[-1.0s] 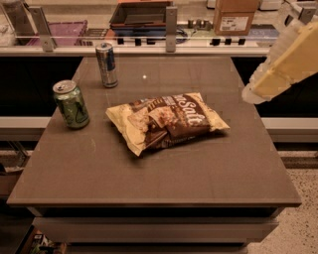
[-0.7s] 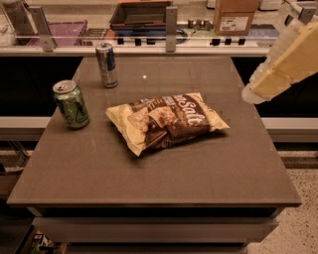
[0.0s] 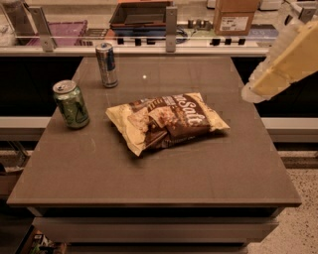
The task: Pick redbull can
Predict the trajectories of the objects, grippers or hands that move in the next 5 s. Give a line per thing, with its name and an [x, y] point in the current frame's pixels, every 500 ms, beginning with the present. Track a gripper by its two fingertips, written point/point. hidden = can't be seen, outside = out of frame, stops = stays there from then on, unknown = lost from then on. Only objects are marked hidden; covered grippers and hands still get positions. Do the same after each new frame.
robot gripper: [247, 96]/[316, 9] [235, 76]/[307, 2] [225, 61]/[294, 0] [212, 55]/[277, 0] [202, 52]/[264, 0] [188, 50]/[246, 0] [163, 49]/[216, 0] [144, 53]/[193, 1] [127, 63]/[172, 4] [121, 67]/[163, 15] [115, 71]/[154, 26]

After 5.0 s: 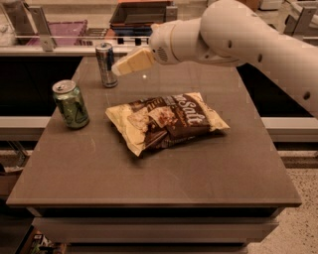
silver and blue Red Bull can: [107, 65] [107, 65] [107, 65] [107, 65] [107, 65] [107, 65] [106, 66] [104, 67] [102, 67] [102, 63] [101, 58]
robot gripper: [115, 71]/[154, 26] [108, 71]/[148, 30] [107, 72]/[146, 34] [104, 75]/[140, 40] [97, 76]/[130, 42] [91, 77]/[121, 45] [89, 75]/[115, 47] [90, 71]/[109, 50] [90, 67]/[103, 52] [90, 63]/[103, 47] [90, 59]/[103, 43]

